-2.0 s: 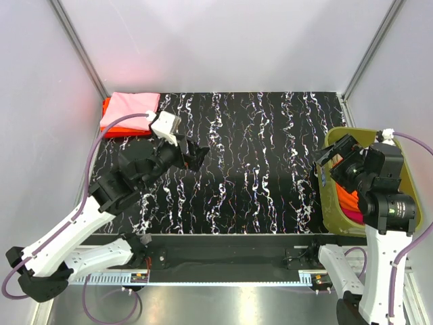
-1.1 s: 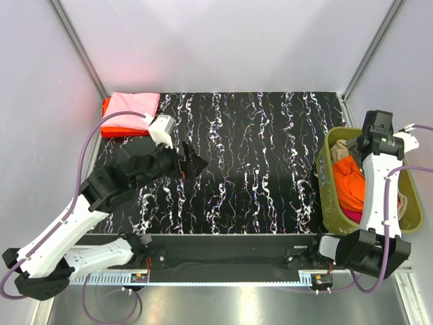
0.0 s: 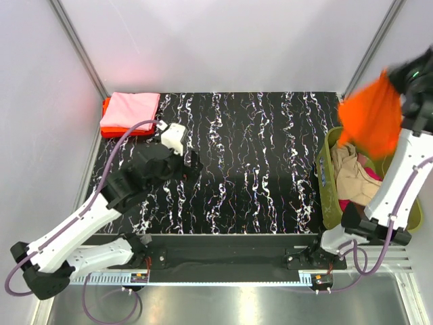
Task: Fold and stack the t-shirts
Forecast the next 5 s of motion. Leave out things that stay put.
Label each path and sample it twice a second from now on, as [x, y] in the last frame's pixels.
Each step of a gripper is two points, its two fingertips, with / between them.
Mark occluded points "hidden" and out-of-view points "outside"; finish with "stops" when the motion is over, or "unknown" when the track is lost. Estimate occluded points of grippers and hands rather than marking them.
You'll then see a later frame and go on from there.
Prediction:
orange t-shirt: [371, 116] [316, 35] [276, 126] [245, 169] [242, 171] [233, 172] [223, 174] [218, 172] [218, 171] [210, 169] [202, 167]
robot's left gripper: [179, 156]/[202, 165] [170, 158]/[192, 166] [169, 168]/[193, 170] [171, 170]/[193, 167] [197, 193]/[215, 192] [191, 182]/[191, 182] [202, 168]/[215, 169] [241, 206]/[252, 212] [251, 213]/[260, 219] [246, 214]/[246, 214] [169, 168]/[169, 168]
robot's right gripper: [390, 69]/[390, 69] [349, 38]/[349, 38] [246, 144]/[246, 144] [234, 126]/[245, 132] [268, 144]/[280, 151] [265, 158]/[276, 163] [264, 163]/[275, 167] [285, 158]/[294, 164] [291, 155]/[300, 162] [289, 155]/[298, 162] [256, 157]/[266, 163]

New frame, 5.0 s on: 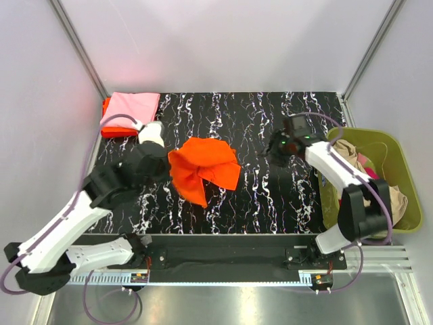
orange t-shirt: [202, 167] [200, 170] [199, 167] [199, 165] [174, 158] [164, 166] [162, 164] [162, 159] [180, 150] [215, 156] [222, 153]
robot's left gripper: [171, 166]/[171, 166] [158, 170]/[158, 170] [155, 149]/[155, 149] [158, 145]/[158, 145] [129, 103]/[129, 103] [137, 118]/[137, 118] [135, 102]/[135, 102] [138, 101]/[138, 101] [115, 83]/[115, 83] [137, 128]/[137, 128] [172, 81]/[172, 81]
robot's right gripper: [260, 156]/[269, 162] [239, 175]/[247, 179] [227, 185]/[234, 187] [235, 185]/[235, 185] [284, 111]/[284, 111] [215, 192]/[220, 191] [194, 201]/[199, 200] [189, 200]/[189, 200] [257, 121]/[257, 121] [281, 144]/[281, 144] [284, 102]/[284, 102]

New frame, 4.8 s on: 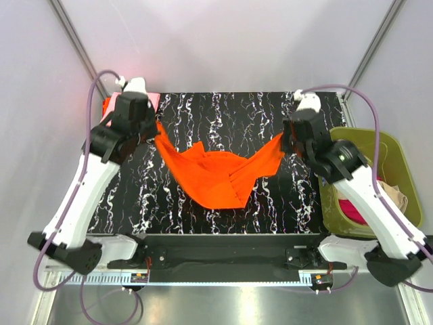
orange t-shirt: [218, 173] [232, 110] [242, 109] [248, 141] stops
robot's left gripper: [154, 124]/[154, 124] [168, 44]/[168, 44] [179, 125]/[179, 125] [209, 136]/[215, 136] [249, 140]/[254, 140] [255, 140]/[260, 141] [256, 144]/[257, 144] [254, 142]/[257, 142] [253, 141]/[257, 140] stops
robot's right gripper: [283, 137]/[283, 137] [306, 55]/[306, 55] [283, 156]/[283, 156] [278, 176]/[278, 176] [275, 185]/[275, 185] stops

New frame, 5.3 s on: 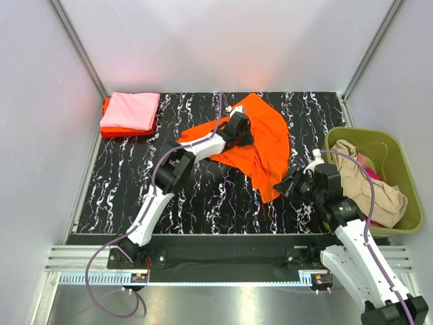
orange t-shirt: [249, 143] [249, 143] [249, 143] [248, 143] [239, 139] [223, 131] [225, 138] [232, 151] [232, 105] [219, 119] [223, 163]
robot's left gripper: [251, 141]/[253, 140] [251, 141]/[253, 140] [252, 140]/[252, 140] [249, 139]/[249, 139] [235, 133]/[235, 133] [180, 100]/[180, 100] [85, 112]/[85, 112] [141, 85]/[141, 85] [142, 47]/[142, 47] [155, 145]/[155, 145] [151, 190]/[151, 190]
robot's right gripper: [274, 187]/[274, 187] [274, 187]/[274, 187] [274, 187]/[274, 187] [274, 187]/[274, 187] [278, 184]/[278, 184] [291, 144]/[291, 144] [336, 125]/[336, 125] [305, 90]/[305, 90] [342, 35]/[342, 35] [302, 138]/[302, 138] [291, 183]/[291, 183]

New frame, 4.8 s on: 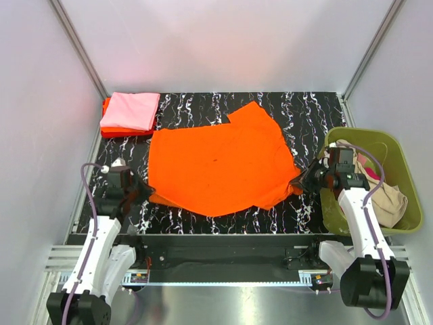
orange t-shirt: [223, 164] [223, 162] [223, 161] [220, 157] [219, 160] [218, 160] [218, 160] [217, 160] [217, 160] [217, 160] [215, 147]
robot's left gripper: [154, 189]/[154, 189] [147, 193]/[147, 193] [145, 189]/[145, 189] [138, 180]/[138, 180] [135, 181]/[135, 181] [137, 173]/[137, 173] [135, 167]/[135, 167] [135, 167]/[135, 167] [135, 166]/[135, 166] [135, 165]/[135, 165] [114, 123]/[114, 123]
robot's right gripper: [290, 182]/[290, 182] [289, 186]/[289, 186] [286, 177]/[286, 177] [290, 180]/[290, 180] [278, 194]/[281, 196] [280, 182]/[286, 186] [280, 191]/[285, 194] [279, 194]/[283, 197] [279, 197]/[282, 200] [280, 193]/[280, 193] [293, 142]/[293, 142]

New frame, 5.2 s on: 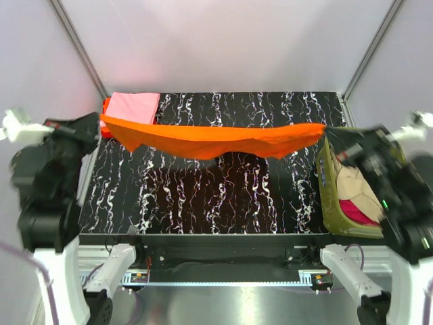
orange t-shirt: [214, 139] [221, 171] [233, 132] [228, 87] [220, 147] [220, 168] [219, 172] [218, 171] stops
robot's left gripper: [95, 112]/[95, 112] [108, 118]/[108, 118] [139, 59]/[139, 59] [135, 85]/[135, 85] [150, 187]/[150, 187] [141, 198]/[141, 198] [139, 200]/[139, 200] [137, 199]/[137, 199] [136, 199]/[136, 199] [136, 190]/[136, 190] [137, 186]/[137, 186]
robot's right gripper: [326, 126]/[326, 126] [344, 126]/[344, 126] [319, 37]/[319, 37] [328, 71]/[328, 71] [294, 183]/[294, 183] [295, 186]/[295, 186] [283, 181]/[283, 181] [287, 169]/[287, 169] [288, 169]/[288, 169] [287, 166]/[287, 166] [290, 165]/[290, 165]

